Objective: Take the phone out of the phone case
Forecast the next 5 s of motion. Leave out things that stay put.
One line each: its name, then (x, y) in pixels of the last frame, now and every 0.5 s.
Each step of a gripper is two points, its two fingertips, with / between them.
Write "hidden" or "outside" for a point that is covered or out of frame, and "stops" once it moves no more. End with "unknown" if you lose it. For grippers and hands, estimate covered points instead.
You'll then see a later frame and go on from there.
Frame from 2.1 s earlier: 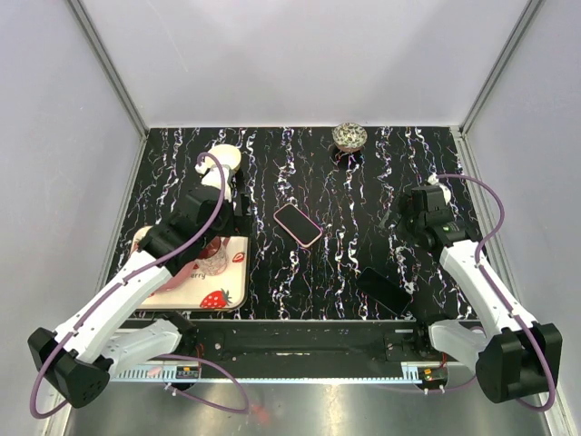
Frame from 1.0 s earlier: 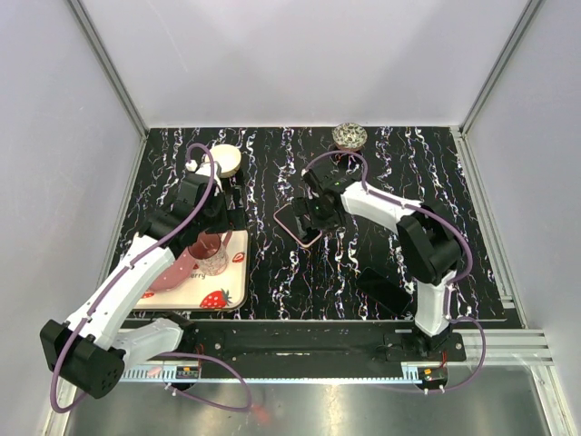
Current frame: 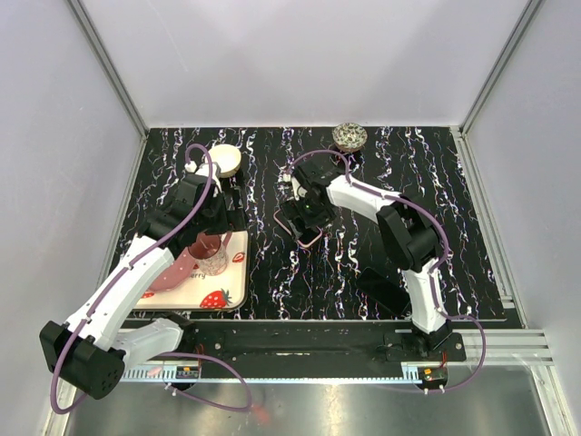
purple phone: (298, 225) (298, 225) (298, 225) (295, 231) (292, 236) (293, 237) (293, 229) (293, 200) (298, 188) (303, 177) (300, 180)
cream phone case: (298, 225) (298, 225) (298, 225) (295, 231) (292, 236) (293, 237) (293, 229) (293, 200) (298, 188) (303, 177) (300, 180)
robot's left gripper: (215, 223)/(246, 220) (217, 221)/(247, 215) (237, 214)/(265, 204) (259, 227)/(283, 214) (270, 231)/(290, 217) (285, 232)/(300, 222) (291, 227)/(292, 226) (303, 164)/(304, 163) (306, 163)/(306, 162) (305, 163)/(305, 162) (301, 165)/(301, 164)
robot's right gripper: (295, 239)/(318, 228) (297, 240)/(319, 228) (296, 238)/(317, 231) (291, 244)/(312, 241) (287, 248)/(307, 249) (285, 248)/(304, 253) (288, 242)/(311, 250) (310, 208)/(326, 215) (315, 205)/(318, 212) (318, 202)/(322, 209) (326, 193)/(327, 200)

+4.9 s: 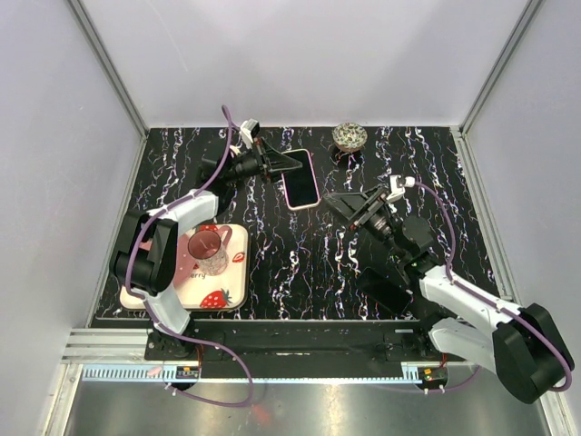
purple phone: (300, 180) (298, 177) (298, 176) (296, 170) (289, 153) (287, 138) (288, 131) (296, 154) (298, 186) (299, 189) (300, 193)
cream phone case: (300, 180) (298, 177) (298, 176) (296, 170) (289, 153) (287, 138) (288, 131) (296, 154) (298, 186) (299, 189) (300, 193)
robot's left gripper: (301, 165)/(301, 164) (299, 161)/(299, 160) (298, 162)/(298, 161) (297, 155)/(297, 155) (289, 137)/(288, 136) (281, 116)/(280, 114) (297, 119)/(296, 118) (298, 131)/(296, 130) (303, 170)/(302, 169) (304, 174)/(304, 173) (307, 175)/(306, 175)
robot's right gripper: (326, 194)/(327, 202) (315, 191)/(316, 198) (311, 193)/(311, 195) (308, 190)/(308, 191) (304, 170)/(304, 170) (306, 148)/(306, 148) (309, 127)/(309, 127) (338, 152)/(328, 160) (343, 133)/(341, 142) (314, 152)/(318, 163) (302, 158)/(302, 164)

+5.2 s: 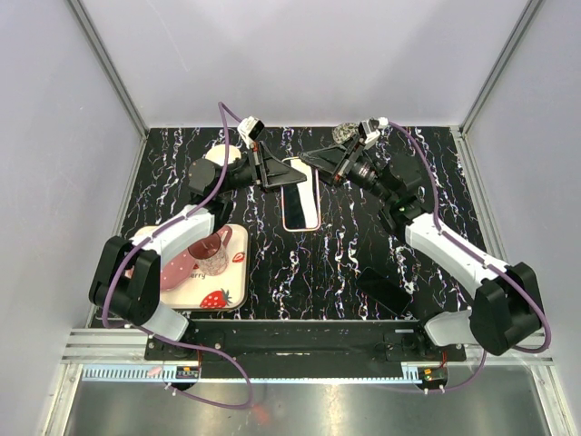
purple phone: (300, 194) (301, 196) (299, 195) (296, 192) (295, 190) (284, 204) (287, 203) (291, 197) (292, 192) (296, 191) (299, 189)
cream phone case: (300, 194) (301, 196) (299, 195) (296, 192) (295, 190) (284, 204) (287, 203) (291, 197) (292, 192) (296, 191) (299, 189)
robot's left gripper: (307, 175)/(306, 175) (308, 180)/(308, 179) (304, 177)/(304, 176) (304, 175)/(303, 174) (304, 173)/(303, 172) (296, 182)/(294, 183) (297, 182)/(296, 182) (301, 177)/(301, 176) (300, 171)/(300, 170) (300, 171)/(298, 166) (300, 188)/(300, 182)
robot's right gripper: (301, 155)/(301, 160) (305, 161)/(305, 162) (302, 156)/(301, 157) (302, 153)/(301, 154) (304, 151)/(302, 152) (318, 136)/(305, 147) (345, 133)/(336, 144) (305, 185)/(312, 187) (302, 194)/(305, 195) (305, 194)/(305, 194) (310, 191)/(310, 191)

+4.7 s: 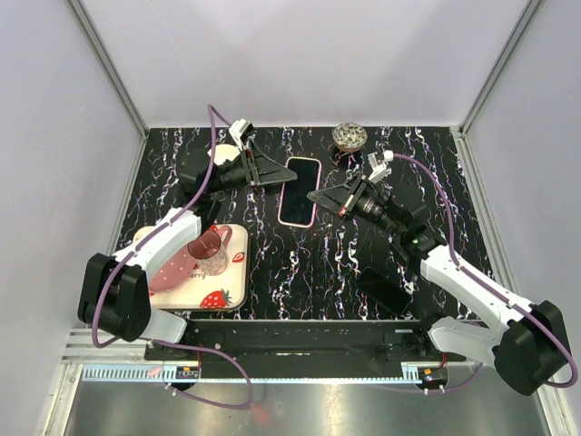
purple phone: (300, 192) (298, 187) (299, 187) (299, 185) (299, 180) (299, 178) (298, 177) (296, 175) (291, 172) (287, 171) (286, 177)
cream phone case: (300, 192) (298, 187) (299, 187) (299, 185) (299, 180) (299, 178) (298, 177) (296, 175) (291, 172) (287, 171) (286, 177)
robot's left gripper: (298, 181)/(297, 174) (301, 188)/(301, 185) (304, 190)/(304, 189) (305, 187)/(305, 186) (304, 183)/(304, 182) (304, 180)/(303, 179) (303, 180)/(303, 179) (303, 179)/(302, 178) (298, 175)/(298, 174) (293, 172)/(293, 172) (291, 178)/(291, 177)
robot's right gripper: (310, 194)/(310, 194) (308, 190)/(308, 190) (308, 188)/(310, 192) (319, 149)/(321, 155) (324, 141)/(324, 148) (319, 141)/(319, 152) (316, 140)/(314, 147) (313, 141)/(313, 141) (306, 137)/(306, 137) (301, 137)/(301, 137) (304, 153)/(304, 155)

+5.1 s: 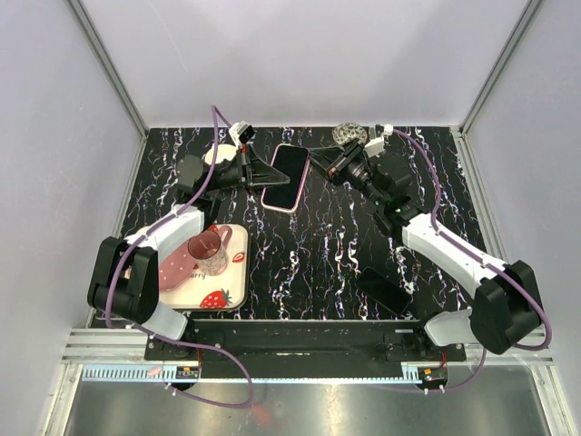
purple phone: (286, 178) (284, 186) (282, 184) (292, 204) (311, 220) (328, 236) (338, 252) (337, 256) (327, 255) (313, 256) (313, 256)
cream phone case: (286, 178) (284, 186) (282, 184) (292, 204) (312, 221) (332, 237) (343, 252) (342, 255) (340, 258) (339, 257) (361, 224)
robot's left gripper: (291, 179)/(291, 178) (290, 188)/(289, 187) (288, 187)/(288, 186) (299, 197)/(299, 194) (297, 195)/(301, 188) (281, 196)/(294, 189) (281, 203)/(293, 194) (281, 208)/(292, 199) (283, 210)/(295, 201) (289, 216)/(301, 208) (288, 222)/(301, 214)
robot's right gripper: (303, 155)/(304, 157) (295, 170)/(297, 176) (292, 169)/(292, 169) (309, 184)/(309, 184) (326, 209)/(326, 209) (341, 210)/(341, 210) (346, 236)/(348, 236) (341, 237)/(345, 237) (339, 244)/(343, 244) (338, 243)/(341, 243) (367, 200)/(370, 201)

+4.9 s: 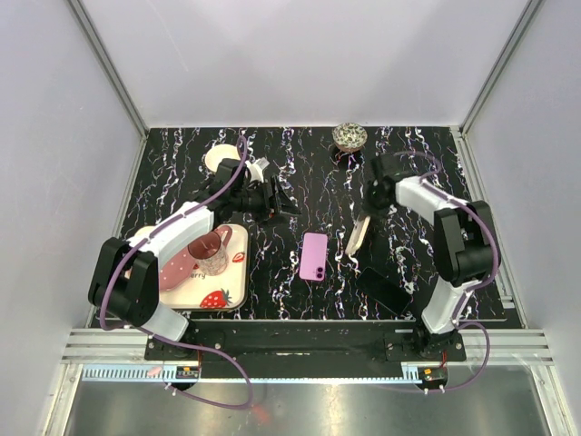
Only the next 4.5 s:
cream phone case: (358, 233) (377, 181) stops
robot's right gripper: (360, 219)/(363, 220) (395, 153)/(414, 166) (385, 215)/(406, 229) (370, 270)/(393, 289) (386, 280)/(409, 303) (384, 283)/(405, 308) (367, 274)/(383, 301) (355, 267)/(369, 294) (341, 257)/(358, 281) (328, 238)/(348, 257)

